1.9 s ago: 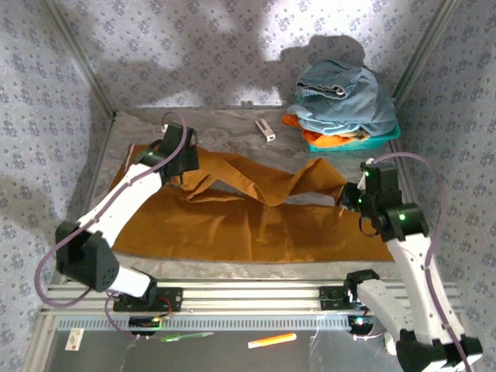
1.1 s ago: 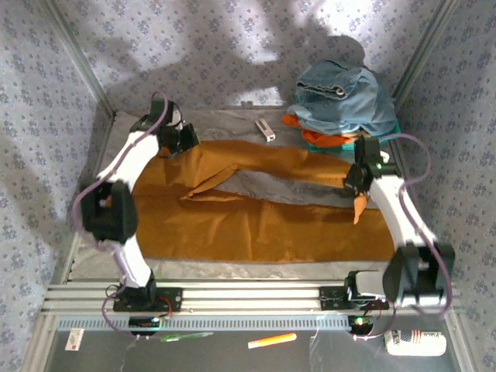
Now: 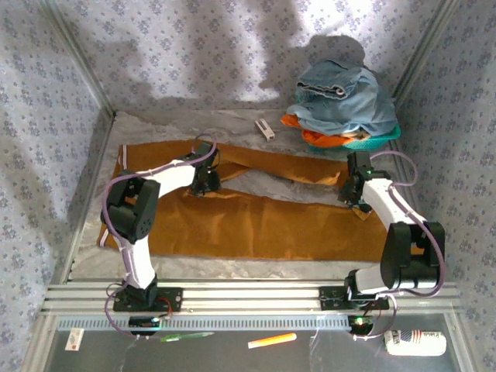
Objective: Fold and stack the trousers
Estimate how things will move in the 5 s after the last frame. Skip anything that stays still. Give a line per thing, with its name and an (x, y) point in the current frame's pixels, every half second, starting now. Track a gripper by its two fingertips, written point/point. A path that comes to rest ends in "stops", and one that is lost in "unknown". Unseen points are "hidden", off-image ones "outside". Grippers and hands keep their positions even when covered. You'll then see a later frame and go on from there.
robot's left gripper: (204, 188)/(216, 186) (203, 188)/(203, 188) (176, 194)/(182, 192) (191, 188)/(204, 187) (192, 193)/(193, 193) (194, 191)/(194, 191) (195, 190)/(195, 190) (206, 180)/(215, 181) (222, 179)/(227, 181) (225, 180)/(225, 180) (222, 183)/(222, 183)
robot's right gripper: (348, 198)/(362, 205) (366, 201)/(366, 201) (366, 183)/(378, 190) (358, 184)/(368, 190) (373, 175)/(373, 175) (363, 178)/(376, 187) (375, 180)/(375, 180) (378, 160)/(388, 168) (359, 179)/(372, 189) (363, 184)/(371, 191) (370, 184)/(370, 185)

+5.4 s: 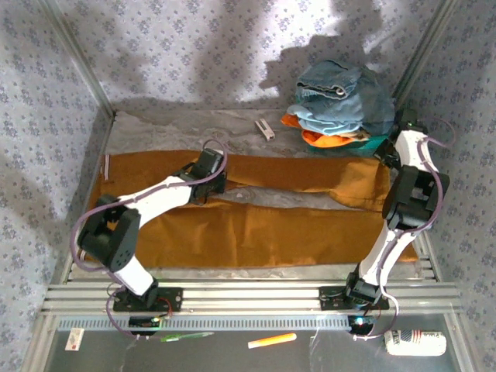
robot's left gripper: (217, 179)/(217, 179) (226, 185)/(232, 186) (231, 182)/(241, 186) (233, 184)/(233, 184) (237, 186)/(239, 187) (214, 180)/(235, 181) (192, 188)/(209, 180) (189, 189)/(204, 177) (145, 196)/(163, 175) (144, 209)/(159, 186) (147, 183)/(159, 161)
robot's right gripper: (388, 164)/(388, 164) (386, 166)/(386, 166) (383, 165)/(383, 165) (382, 165)/(382, 165) (383, 160)/(388, 163) (354, 170)/(360, 174) (329, 185)/(329, 185) (332, 180)/(334, 181) (332, 220)/(332, 220) (337, 203)/(337, 203) (326, 196)/(326, 196)

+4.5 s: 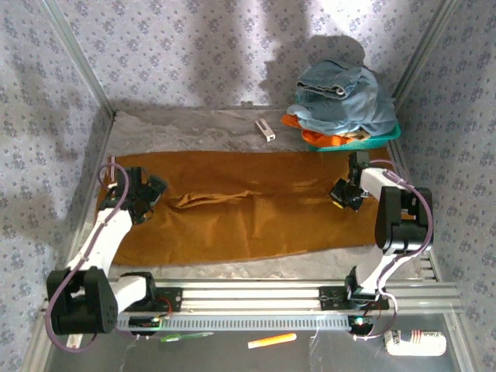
robot's left gripper: (144, 209)/(159, 186) (147, 183)/(159, 162) (139, 180)/(152, 159) (131, 197)/(145, 174) (135, 233)/(150, 208) (97, 257)/(98, 228) (112, 263)/(113, 246) (109, 248)/(109, 248) (109, 234)/(109, 234) (115, 228)/(115, 228) (116, 226)/(116, 226)
robot's right gripper: (337, 203)/(337, 203) (326, 196)/(326, 196) (329, 199)/(331, 200) (312, 192)/(318, 195) (309, 207)/(317, 210) (304, 205)/(311, 208) (302, 206)/(309, 209) (304, 205)/(311, 208) (314, 202)/(322, 206) (350, 225)/(359, 238) (342, 246)/(348, 256)

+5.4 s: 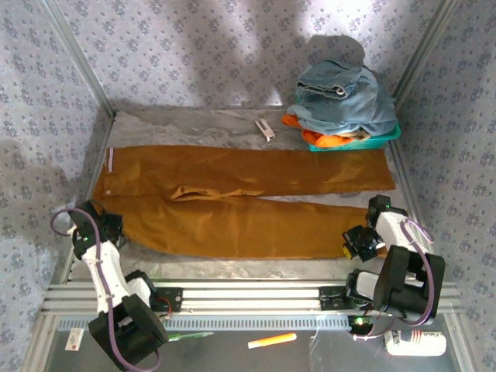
brown trousers: (245, 202) (246, 194) (246, 194) (245, 195) (241, 186) (237, 182) (235, 174) (237, 177) (237, 177) (236, 177) (233, 180)
robot's left gripper: (116, 224)/(116, 224) (107, 208)/(107, 208) (96, 204)/(96, 204) (93, 203)/(93, 203) (92, 179)/(92, 179) (101, 155)/(101, 155) (109, 143)/(109, 143) (109, 152)/(121, 134) (127, 210)/(139, 186) (132, 209)/(140, 192) (134, 191)/(134, 190)
robot's right gripper: (346, 253)/(346, 253) (352, 227)/(352, 227) (356, 215)/(356, 215) (355, 214)/(355, 214) (357, 193)/(357, 193) (348, 158)/(348, 158) (338, 149)/(338, 149) (335, 151)/(346, 155) (305, 170)/(318, 174) (288, 187)/(298, 189) (291, 192)/(300, 194)

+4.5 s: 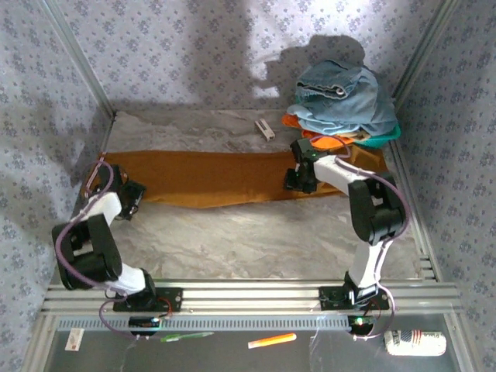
brown trousers: (236, 177) (233, 180) (228, 188) (220, 196) (221, 194) (223, 194) (223, 194) (223, 194) (223, 194) (224, 198) (226, 202)
robot's left gripper: (131, 209)/(140, 192) (134, 191)/(134, 190) (115, 198)/(115, 197) (107, 212)/(107, 211) (107, 208)/(107, 207) (108, 208)/(108, 207) (110, 210)/(110, 210) (108, 210)/(108, 209) (111, 217)/(111, 217) stops
robot's right gripper: (288, 187)/(299, 189) (291, 192)/(300, 194) (302, 211)/(311, 213) (348, 190)/(362, 203) (356, 186)/(358, 200) (371, 160)/(371, 160) (367, 179)/(374, 188) (376, 177)/(388, 192) (365, 165)/(375, 174) (372, 177)/(373, 177) (384, 181)/(390, 187)

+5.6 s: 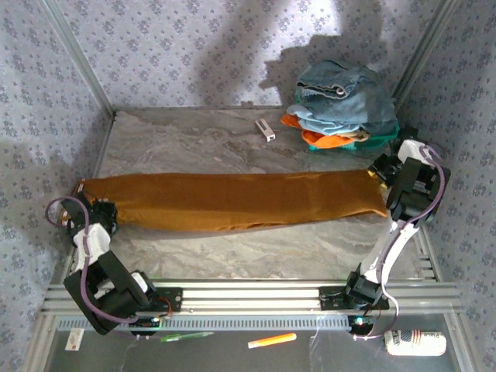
robot's left gripper: (112, 211)/(112, 211) (113, 211)/(113, 210) (113, 211)/(113, 210) (113, 210)/(113, 210) (114, 210)/(114, 209) (117, 220)/(118, 203) (125, 189)/(131, 168) (169, 217)/(180, 199) (166, 210)/(175, 192) (165, 205)/(180, 185) (171, 205)/(186, 186)
robot's right gripper: (372, 175)/(381, 183) (376, 176)/(376, 176) (386, 162)/(386, 163) (384, 163)/(385, 164) (370, 166)/(379, 174) (341, 187)/(346, 192) (317, 174)/(323, 178) (286, 209)/(286, 209) (306, 207)/(307, 208) (362, 173)/(377, 186) (359, 174)/(375, 185)

